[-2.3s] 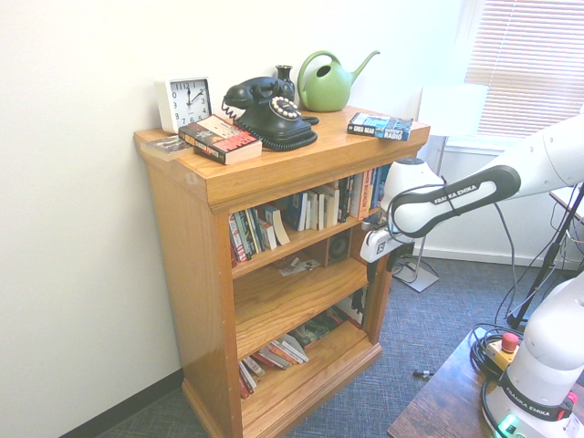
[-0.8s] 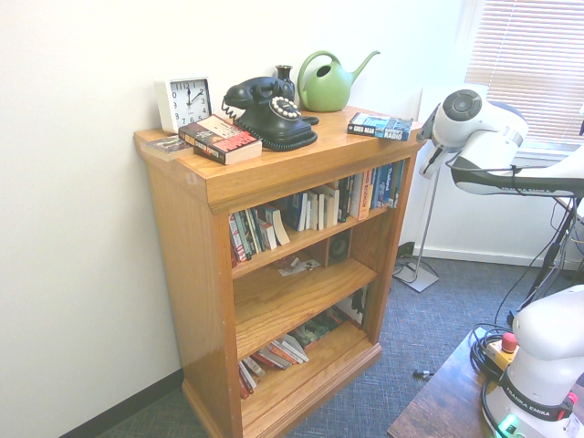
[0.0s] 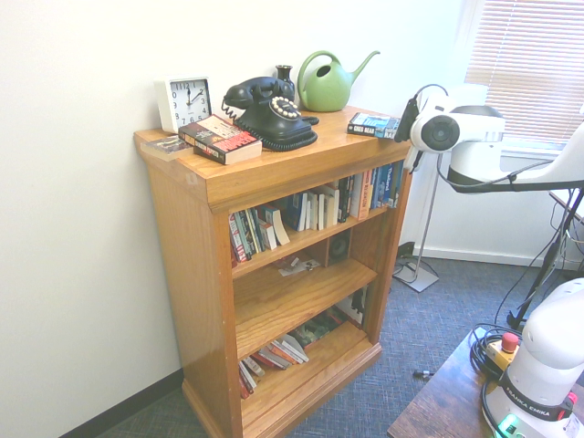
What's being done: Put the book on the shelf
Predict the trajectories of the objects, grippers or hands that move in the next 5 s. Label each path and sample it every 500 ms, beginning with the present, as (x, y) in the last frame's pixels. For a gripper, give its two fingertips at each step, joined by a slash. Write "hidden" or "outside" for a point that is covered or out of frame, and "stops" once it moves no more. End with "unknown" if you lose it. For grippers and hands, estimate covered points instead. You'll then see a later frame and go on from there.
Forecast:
blue paperback book: (380, 126) (380, 126) (380, 126) (381, 127) (388, 121) (396, 117) (405, 159) (394, 206) (382, 214) (370, 218) (357, 219)
robot gripper: (401, 150)/(412, 120) (388, 144)/(397, 114) (385, 143)/(393, 113) (389, 133)/(391, 123) (396, 129)/(399, 119) (406, 126)/(411, 116) (415, 168)/(421, 158) (405, 214)/(412, 203) (393, 221)/(399, 211) (380, 225)/(386, 216) (368, 225)/(374, 216)

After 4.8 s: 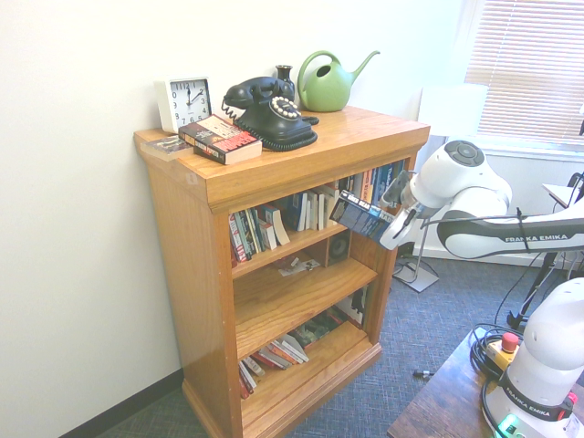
blue paperback book: (362, 217) (350, 224) (340, 236) (339, 244) (340, 228) (340, 216) (337, 215) (331, 219) (320, 224) (312, 219) (305, 217)
robot gripper: (372, 224)/(379, 214) (361, 230)/(366, 220) (350, 242)/(356, 233) (349, 252)/(354, 242) (349, 237)/(355, 228) (349, 224)/(355, 216) (345, 224)/(352, 215) (339, 228)/(345, 220) (328, 232)/(334, 224) (319, 227)/(326, 219) (311, 224)/(318, 216)

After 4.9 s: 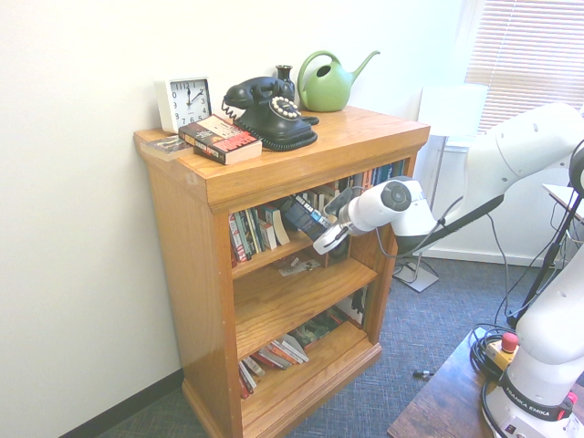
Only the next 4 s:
blue paperback book: (307, 217) (301, 215) (295, 213) (291, 213) (289, 213) (289, 215) (289, 221) stops
robot gripper: (312, 224)/(319, 217) (306, 221)/(314, 213) (299, 218)/(307, 211) (295, 218)/(303, 211) (293, 219)/(302, 210) (289, 222)/(305, 207) (285, 225)/(308, 204) (297, 227)/(321, 205) (309, 229)/(333, 207)

